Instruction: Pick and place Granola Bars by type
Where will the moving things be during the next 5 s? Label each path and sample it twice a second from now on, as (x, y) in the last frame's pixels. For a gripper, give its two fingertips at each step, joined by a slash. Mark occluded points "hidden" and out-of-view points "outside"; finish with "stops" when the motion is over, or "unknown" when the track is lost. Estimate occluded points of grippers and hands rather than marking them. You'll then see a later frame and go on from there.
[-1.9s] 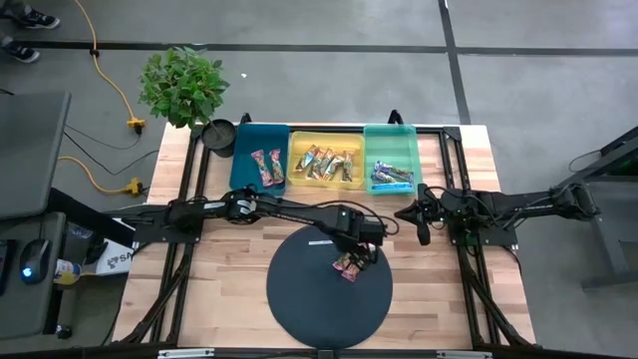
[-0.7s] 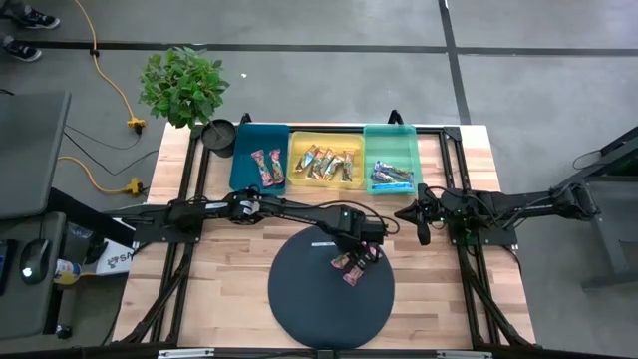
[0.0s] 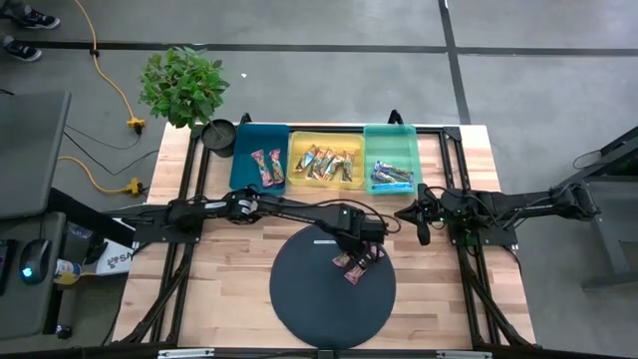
pink granola bar: (352, 250) (357, 235) (370, 179) (366, 182) (362, 185) (354, 171) (327, 144) (266, 98) (249, 81) (272, 115) (269, 139)
robot's left gripper: (349, 247)/(353, 251) (358, 231)/(362, 237) (357, 191)/(361, 198) (367, 189)/(369, 197) (363, 188)/(364, 196) (363, 164)/(365, 173) (332, 141)/(335, 151) (270, 90)/(276, 97) (247, 77)/(255, 79) (275, 109)/(282, 111) (265, 131)/(269, 132)

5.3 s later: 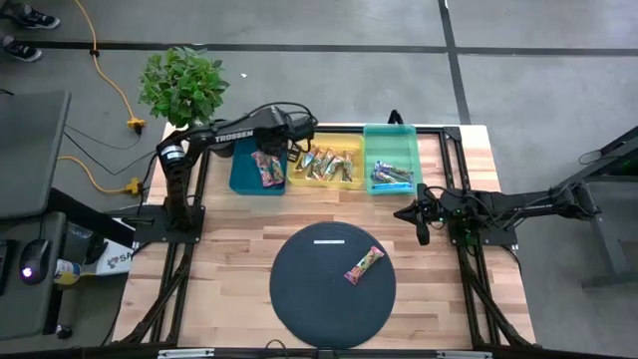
robot's left gripper: (265, 145)/(268, 146) (264, 158)/(271, 161) (267, 161)/(274, 164) (281, 141)/(288, 144) (321, 126)/(323, 132) (339, 158)/(335, 167) (346, 188)/(339, 198) (367, 197)/(361, 210) (383, 168)/(389, 178) (381, 209)/(388, 217) (370, 248)/(376, 256)

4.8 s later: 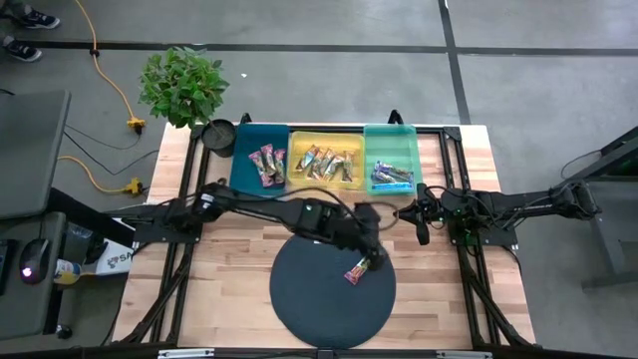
pink granola bar: (364, 265) (364, 265) (364, 265) (364, 265) (364, 265) (364, 265) (364, 265) (364, 265) (364, 264) (364, 261) (370, 253)
robot's left gripper: (376, 234)/(383, 242) (365, 260)/(371, 268) (362, 265)/(367, 273) (363, 258)/(367, 267) (359, 250)/(367, 264) (361, 252)/(369, 266) (356, 257)/(364, 271) (358, 259)/(366, 273) (360, 262)/(364, 269) (362, 263)/(364, 267) (368, 253)/(370, 257)

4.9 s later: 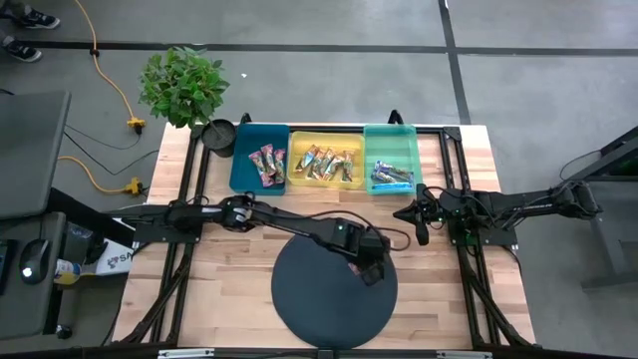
pink granola bar: (367, 257) (383, 235) (376, 202) (357, 177) (352, 178) (309, 157) (256, 101) (250, 77) (271, 121) (273, 151) (273, 164)
robot's left gripper: (366, 257)/(368, 261) (374, 239)/(376, 243) (370, 208)/(372, 212) (350, 182)/(353, 187) (347, 183)/(349, 188) (305, 160)/(307, 165) (250, 108)/(254, 112) (246, 79)/(251, 81) (274, 124)/(277, 125) (270, 153)/(273, 154) (267, 164)/(270, 165)

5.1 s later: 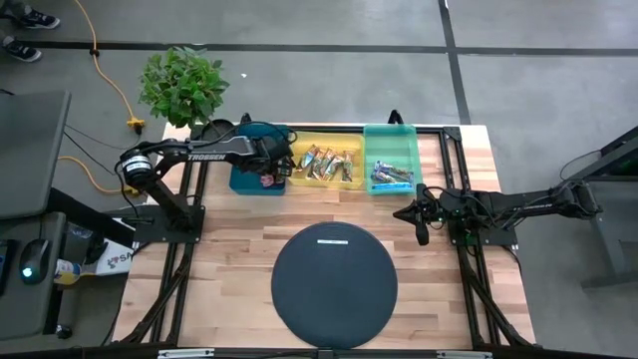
robot's left gripper: (267, 165)/(270, 165) (267, 165)/(271, 165) (269, 166)/(272, 167) (269, 167)/(277, 169) (296, 157)/(304, 161) (337, 154)/(338, 162) (282, 165)/(281, 179) (259, 193)/(259, 204) (264, 203)/(265, 213) (267, 197)/(267, 201) (266, 211)/(266, 211)

